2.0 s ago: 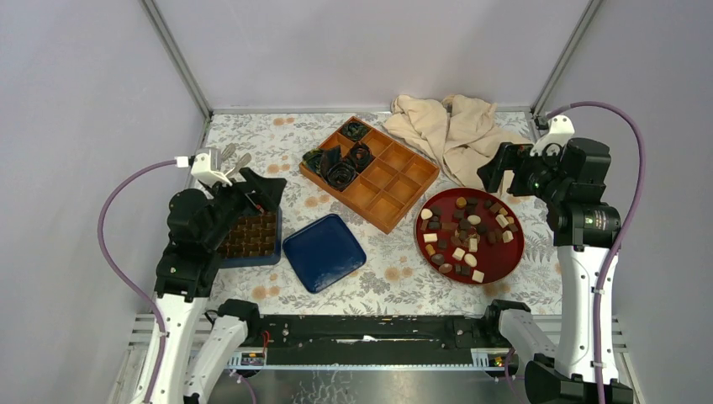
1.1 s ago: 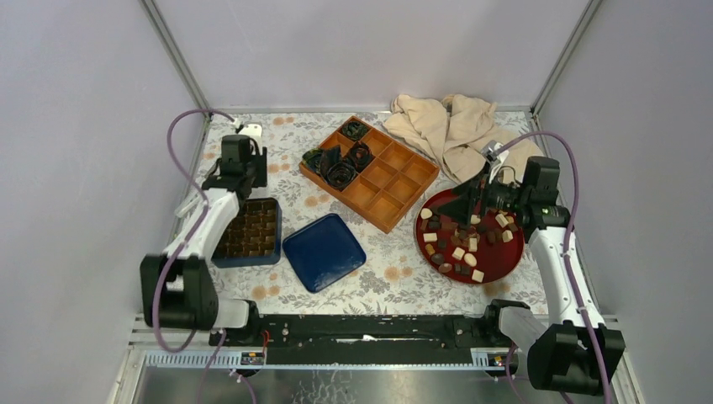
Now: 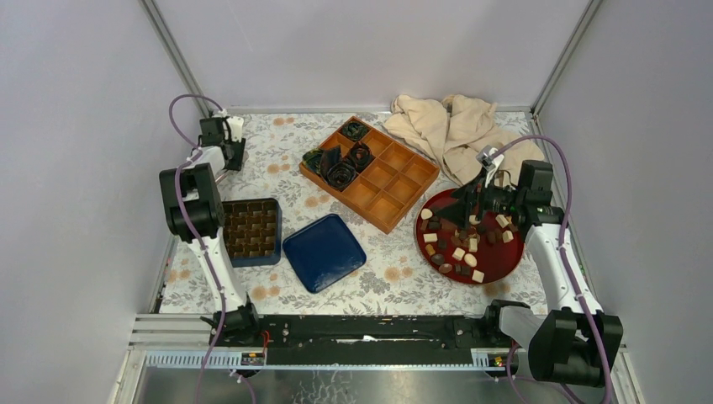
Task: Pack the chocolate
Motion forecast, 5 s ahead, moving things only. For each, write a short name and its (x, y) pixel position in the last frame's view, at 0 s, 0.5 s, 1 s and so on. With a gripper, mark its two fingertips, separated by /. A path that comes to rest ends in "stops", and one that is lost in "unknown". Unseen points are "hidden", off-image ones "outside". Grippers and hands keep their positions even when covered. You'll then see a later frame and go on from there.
metal tongs with white handle: (211, 182) (210, 180) (219, 164) (304, 182) (357, 233) (387, 239) (414, 229) (413, 221) (419, 220) (428, 221) (430, 221)
robot's left gripper: (223, 163)/(236, 165) (231, 162)/(232, 163) (231, 125)/(231, 125) (303, 121)/(303, 121) (361, 222)/(361, 222) (400, 214)/(400, 214) (424, 205)/(424, 205) (416, 198)/(416, 198) (420, 197)/(420, 197) (433, 196)/(433, 202) (439, 221)/(439, 223)
robot's right gripper: (436, 212)/(449, 195) (436, 212)/(450, 196) (436, 212)/(450, 196) (435, 223)/(444, 199) (434, 220)/(439, 201) (410, 225)/(412, 211) (405, 223)/(406, 212) (417, 215)/(423, 199) (415, 223)/(416, 208) (409, 220)/(408, 219) (409, 220)/(409, 220)

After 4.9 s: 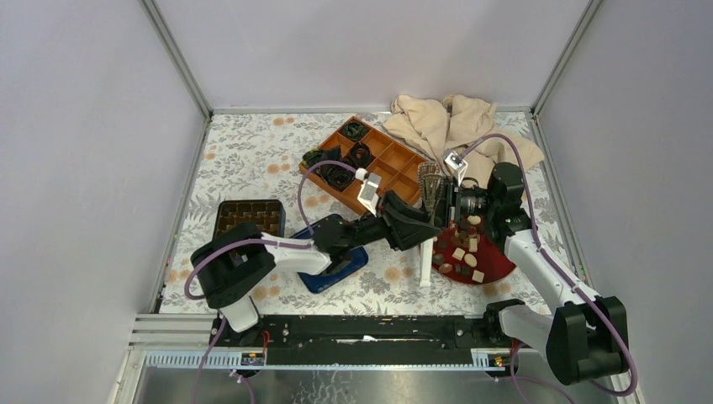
metal tongs with white handle: (429, 222) (432, 218) (435, 217) (440, 212) (441, 212) (441, 212) (441, 211) (442, 206) (442, 205) (441, 207) (417, 207)
robot's left gripper: (438, 216)/(437, 224) (441, 225)/(441, 225) (448, 222)/(448, 223) (409, 221)/(411, 245) (415, 235)/(420, 254) (438, 234)/(444, 251) (450, 231)/(454, 248) (449, 223)/(453, 239) (453, 218)/(456, 232) (452, 220)/(454, 229) (429, 220)/(430, 228)
robot's right gripper: (409, 220)/(409, 220) (416, 211)/(416, 211) (418, 211)/(418, 211) (421, 205)/(421, 205) (421, 209)/(421, 208) (421, 211)/(420, 211) (420, 210)/(419, 210) (420, 199)/(420, 198) (421, 198)/(421, 197) (423, 198)/(422, 196) (433, 204)/(431, 194)

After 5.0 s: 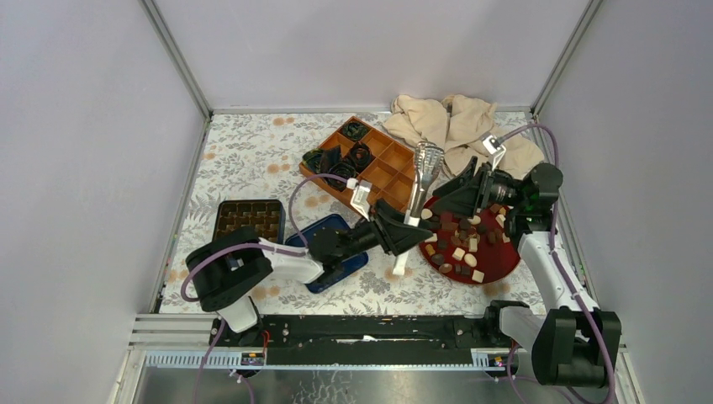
metal tongs with white handle: (416, 206) (382, 213) (381, 223) (380, 232) (389, 214) (420, 209) (431, 208) stops
robot's left gripper: (427, 220)/(428, 227) (396, 228)/(397, 231) (388, 232)/(393, 237) (380, 246)/(388, 251) (400, 232)/(402, 235) (428, 222)/(431, 225) (443, 222)/(444, 224) (442, 217)/(442, 221) stops
robot's right gripper: (434, 204)/(432, 193) (440, 200)/(443, 187) (440, 205)/(443, 192) (444, 197)/(455, 185) (430, 208)/(431, 199) (425, 205)/(422, 196) stops

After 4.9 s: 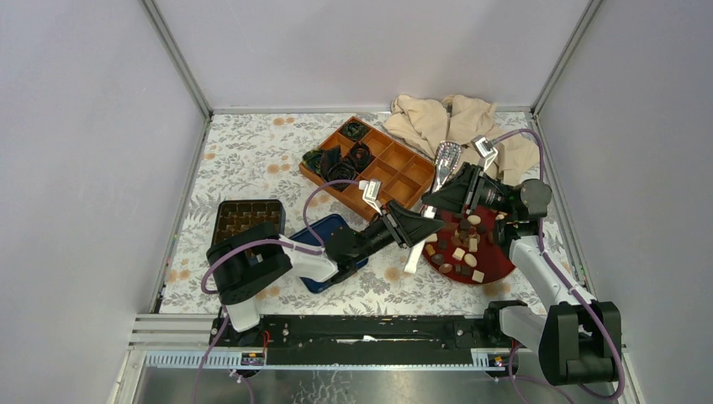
metal tongs with white handle: (431, 206) (429, 208) (423, 208) (419, 208) (426, 208) (429, 208) (431, 207) (431, 206) (426, 206) (416, 206) (403, 212)
robot's left gripper: (439, 216)/(439, 218) (437, 218)/(438, 219) (431, 218)/(432, 219) (414, 215)/(415, 217) (434, 218)/(434, 219) (437, 219)/(438, 220) (435, 215)/(436, 216) (435, 215)/(436, 216) (431, 215)/(432, 216) (423, 216)/(424, 217) (400, 216)/(401, 216)
robot's right gripper: (423, 200)/(421, 196) (423, 202)/(420, 196) (425, 206)/(423, 195) (433, 204)/(433, 190) (420, 205)/(419, 196) (420, 197)/(419, 197) (423, 194)/(423, 194) (423, 194)/(423, 193) (425, 197)/(425, 192) (431, 200)/(432, 190) (444, 193)/(459, 184)

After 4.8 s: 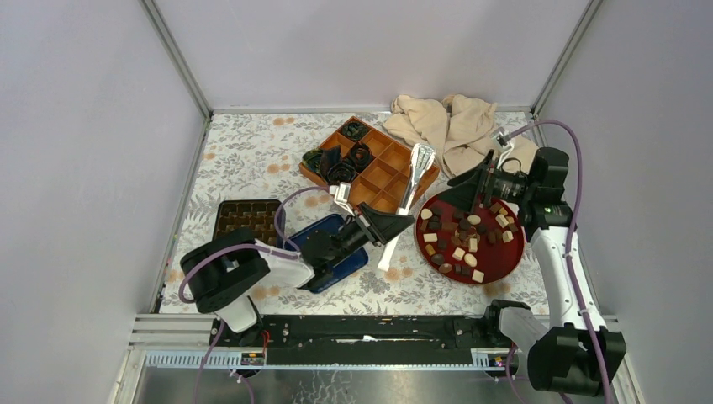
metal tongs with white handle: (404, 205) (400, 224) (396, 242) (401, 247) (409, 241) (412, 237) (413, 235) (414, 233) (415, 232) (414, 232) (403, 234)
robot's left gripper: (409, 214)/(410, 214) (387, 219)/(391, 219) (378, 240)/(387, 243) (391, 256)/(400, 262) (400, 246)/(410, 252) (401, 239)/(412, 246) stops
robot's right gripper: (438, 195)/(447, 182) (456, 189)/(476, 183) (475, 186)/(502, 184) stops

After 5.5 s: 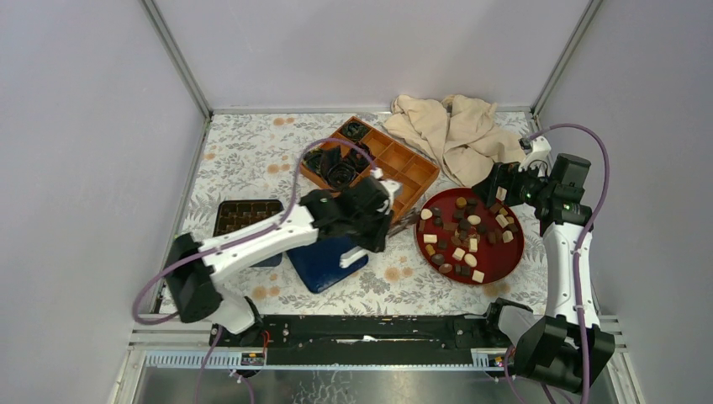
metal tongs with white handle: (382, 238) (277, 201) (270, 211) (264, 221) (262, 228) (265, 230) (267, 230) (283, 230) (333, 240) (404, 255) (418, 248)
dark chocolate piece: (416, 215) (287, 166) hidden hidden hidden hidden hidden hidden hidden (255, 206) (255, 206)
robot's left gripper: (375, 243)/(383, 247) (277, 209)/(286, 208) (263, 220)/(272, 219) (263, 237)/(271, 234) (262, 239)/(270, 236) (267, 240)/(276, 236) (267, 240)/(279, 235) (272, 233)/(279, 230) (339, 251)/(344, 250) (402, 262)/(408, 264) (409, 253)/(418, 257)

